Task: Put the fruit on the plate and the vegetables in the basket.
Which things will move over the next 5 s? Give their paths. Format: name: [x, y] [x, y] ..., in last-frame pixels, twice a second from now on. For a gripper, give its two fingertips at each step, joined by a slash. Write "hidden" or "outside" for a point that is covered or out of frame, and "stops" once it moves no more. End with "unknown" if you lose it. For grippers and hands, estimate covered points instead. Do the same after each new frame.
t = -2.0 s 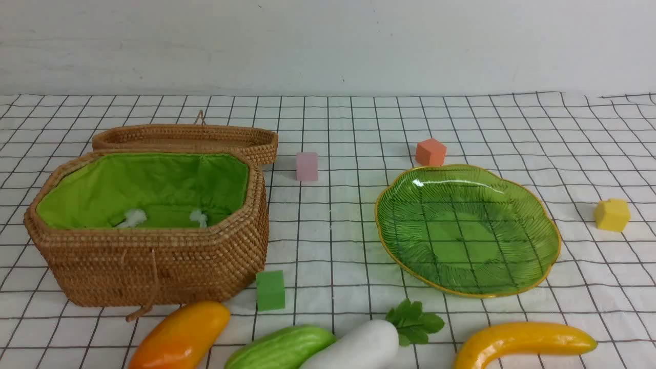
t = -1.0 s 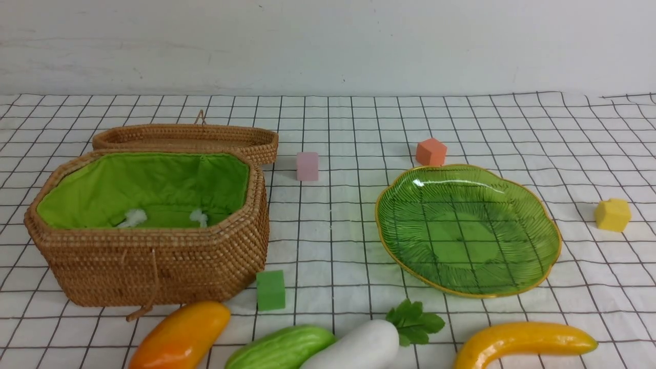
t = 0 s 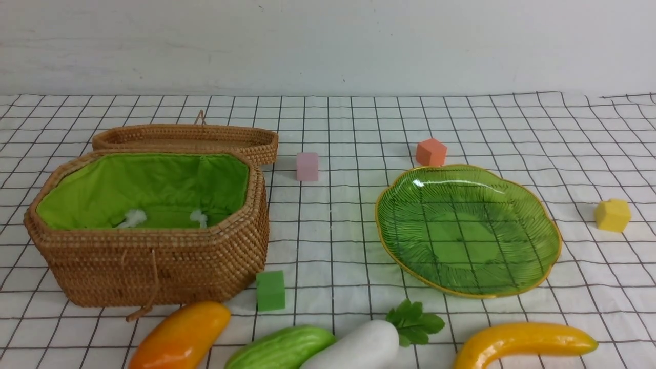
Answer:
orange mango: [179, 338] [179, 338] [179, 338] [172, 335] [229, 234] [387, 139] [475, 216] [477, 224] [480, 231] stops
robot's left gripper: outside [18, 225]/[49, 222] [131, 321]/[195, 339] [158, 346]/[207, 363] [163, 290]/[219, 306] [412, 135]/[465, 137] [441, 220]/[490, 229] [413, 137]/[474, 148] [292, 273]/[339, 305] [353, 309]/[392, 345] [355, 321]/[387, 353]

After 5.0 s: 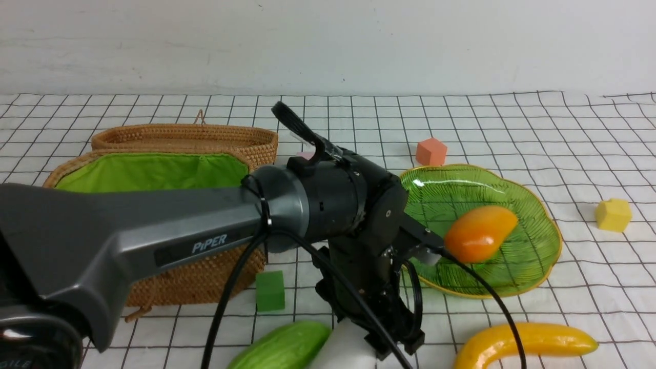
white radish with leaves: [352, 345] [310, 183] [226, 193] [143, 202] [126, 204] stops
green bitter gourd: [280, 351] [280, 351] [280, 351] [280, 351] [278, 346] [268, 323] [169, 202] [155, 186] [188, 224] stops
robot's left gripper: [355, 321]/[387, 353] [312, 139]/[354, 167] [100, 114]/[149, 122] [84, 111]/[154, 112] [210, 286]/[265, 315] [258, 354]/outside [124, 122]/[168, 136] [117, 152]/[176, 166] [230, 309]/[259, 360] outside outside

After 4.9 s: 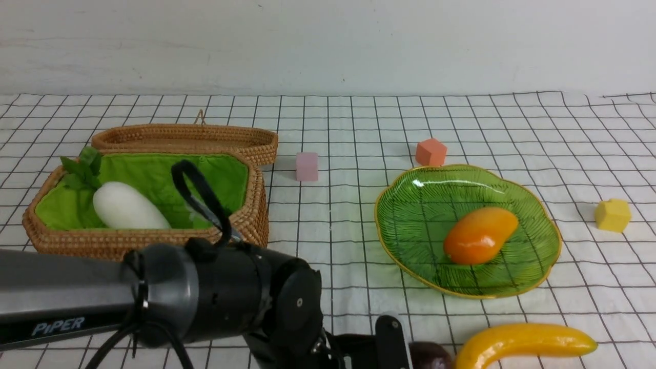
orange carrot with leaves: hidden [200, 251] [191, 231] [181, 211] stops
dark purple mangosteen: [426, 363] [412, 354] [408, 355] stops
robot's left gripper: outside [185, 263]/[189, 289] [118, 150]/[138, 189] [22, 184]/[54, 212] outside outside outside outside outside outside outside

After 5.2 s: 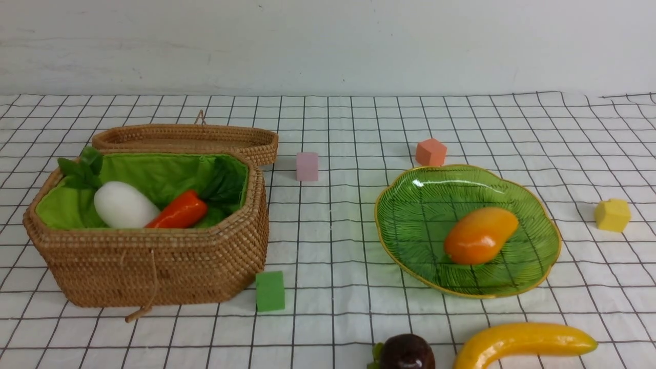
yellow banana: [519, 344] [519, 344] [519, 344] [519, 344] [519, 344] [519, 344] [519, 344] [525, 350] [533, 285] [461, 199] [449, 218]
robot's right gripper: outside outside outside outside [570, 306]/[589, 309] [475, 357]/[513, 364] [455, 294]/[494, 334] [469, 327]/[510, 363] [487, 322]/[517, 338] [441, 148]/[467, 162] [385, 166]/[425, 193]

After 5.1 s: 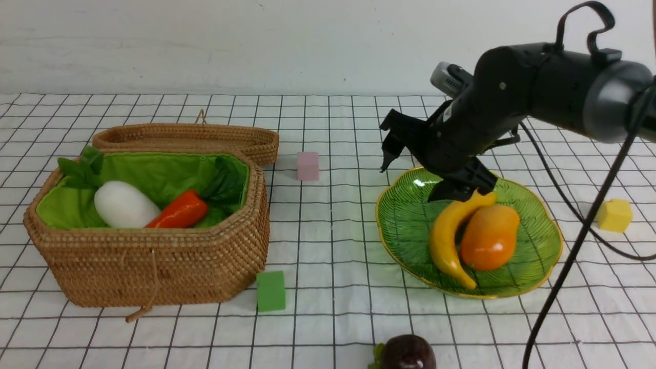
dark purple mangosteen: [405, 357] [405, 357] [405, 357] [424, 273] [427, 247] [429, 221] [432, 195] stops
robot's right gripper: [387, 165]/[430, 194] [420, 259]/[480, 261] outside/[430, 367] [393, 267]/[441, 260] [418, 176]/[460, 182] [531, 93]/[573, 99] outside outside outside outside outside

